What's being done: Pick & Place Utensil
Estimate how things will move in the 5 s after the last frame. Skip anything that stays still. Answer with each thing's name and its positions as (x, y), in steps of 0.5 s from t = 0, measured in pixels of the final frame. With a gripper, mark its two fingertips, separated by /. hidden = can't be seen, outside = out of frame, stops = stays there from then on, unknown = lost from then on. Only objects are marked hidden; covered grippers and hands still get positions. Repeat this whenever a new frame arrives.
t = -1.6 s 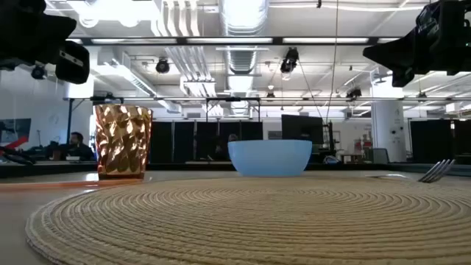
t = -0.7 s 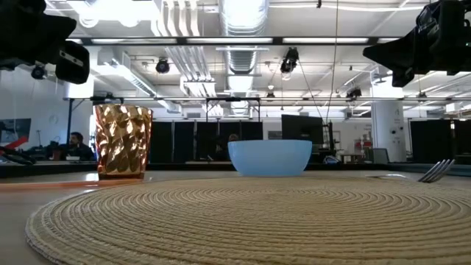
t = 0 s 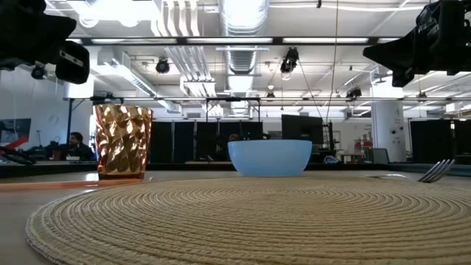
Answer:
robot's left gripper: (69, 27)/(69, 27) (69, 27)/(69, 27) (69, 27)/(69, 27) (70, 28)/(70, 28) (75, 31)/(75, 31) (103, 53)/(96, 44) (111, 49)/(110, 37) (111, 58)/(113, 50) (113, 68)/(118, 59) (115, 87)/(122, 78) (118, 95)/(124, 88)

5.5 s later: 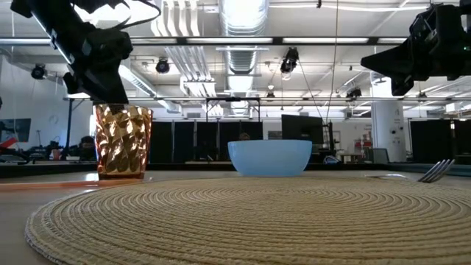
amber faceted cup: (123, 142) (123, 142) (129, 132) (157, 81) (175, 58) (176, 65) (187, 108) (185, 125) (179, 133) stops
robot's left gripper: (119, 107)/(125, 102) (120, 116)/(125, 113) (122, 117)/(122, 117) (150, 72)/(150, 71) (172, 46)/(173, 46) (178, 52)/(178, 52) (196, 85)/(197, 85) (187, 96)/(187, 96) (184, 105)/(184, 105) (180, 108)/(181, 107) (181, 103)/(183, 97)
robot's right gripper: (361, 63)/(361, 63) (361, 63)/(361, 63) (361, 66)/(361, 66) (362, 78)/(362, 78) (362, 78)/(362, 78) (362, 78)/(362, 78) (361, 75)/(361, 75) (362, 79)/(362, 79) (362, 81)/(362, 81) (362, 81)/(362, 81) (361, 61)/(361, 61)

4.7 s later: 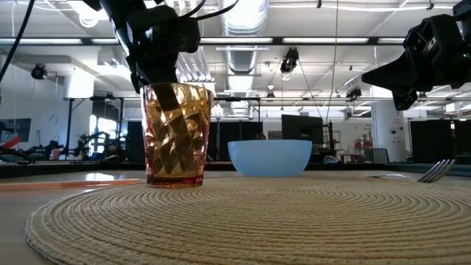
robot's left gripper: (179, 108)/(180, 106) (186, 93)/(188, 85) (184, 64)/(184, 56) (177, 42)/(177, 36) (159, 46)/(158, 40) (154, 47)/(153, 42) (154, 47)/(153, 42) stops
robot's right gripper: (362, 79)/(362, 79) (361, 51)/(361, 52) (361, 50)/(361, 50) (359, 40)/(359, 40) (359, 45)/(359, 45) (341, 42)/(342, 43) (327, 78)/(333, 80) (315, 114)/(322, 115) (298, 124)/(304, 127) (292, 139)/(299, 140) (293, 145)/(297, 145)

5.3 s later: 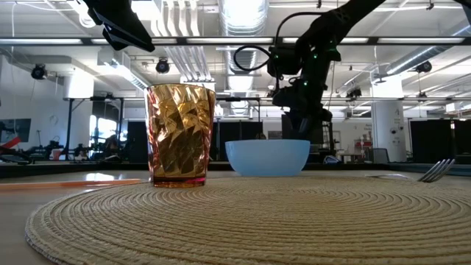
light blue bowl: (268, 158) (272, 154) (285, 147) (302, 136) (319, 79) (354, 71) (339, 68) (331, 95) (339, 130) (339, 138) (337, 138)
robot's right gripper: (294, 145)/(296, 145) (297, 150)/(299, 151) (298, 149)/(298, 149) (315, 123)/(315, 123) (325, 88)/(325, 88) (338, 92)/(338, 92) (307, 91)/(307, 91) (290, 98)/(290, 98) (300, 122)/(300, 122) (304, 125)/(304, 126) (306, 106)/(304, 113)

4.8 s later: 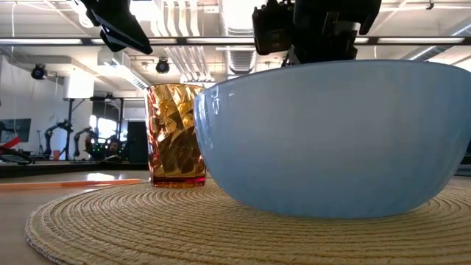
orange toothbrush: (66, 184) (66, 184) (66, 184) (66, 184) (66, 184) (66, 184) (66, 184) (66, 184) (64, 184) (63, 174) (63, 160)
robot's left gripper: (148, 50)/(147, 44) (146, 55)/(145, 42) (129, 54)/(126, 38) (81, 56)/(77, 37) (57, 96)/(51, 86) (49, 145)/(41, 140) (47, 159)/(41, 155) (45, 177)/(38, 179) (34, 186)/(29, 190) (28, 188)/(27, 189) (36, 163)/(36, 163)
robot's right gripper: (304, 123)/(303, 127) (309, 65)/(304, 75) (325, 54)/(322, 58) (342, 54)/(342, 58) (360, 58)/(360, 62) (357, 55)/(358, 60) (357, 55)/(357, 59) stops

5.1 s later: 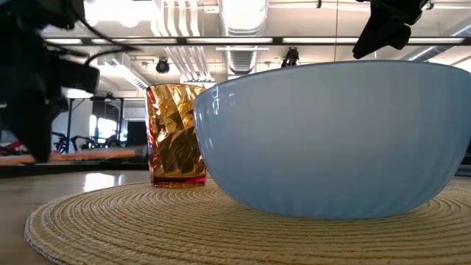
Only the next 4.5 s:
orange toothbrush: (63, 157) (95, 108) (125, 62) (150, 33) (175, 3) (196, 25) (202, 57) (203, 83) (200, 93) (200, 93)
robot's left gripper: (45, 153)/(45, 154) (103, 96)/(103, 96) (142, 37)/(142, 37) outside outside outside (207, 34)/(207, 34) (208, 64)/(208, 64) (205, 75)/(205, 75) (205, 75)/(205, 74)

